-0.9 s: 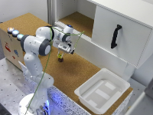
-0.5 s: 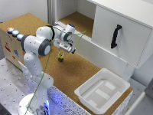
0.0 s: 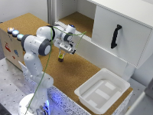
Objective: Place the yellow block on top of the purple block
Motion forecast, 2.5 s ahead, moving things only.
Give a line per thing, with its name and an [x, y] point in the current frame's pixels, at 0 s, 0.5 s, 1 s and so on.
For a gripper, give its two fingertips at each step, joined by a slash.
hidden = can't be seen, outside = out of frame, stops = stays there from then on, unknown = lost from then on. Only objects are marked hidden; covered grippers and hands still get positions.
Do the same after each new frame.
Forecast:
robot gripper: [59, 56]/[63, 58] [58, 57]/[62, 59] [58, 56]/[62, 59] [57, 56]/[63, 60] [56, 56]/[64, 60] [57, 52]/[65, 56]

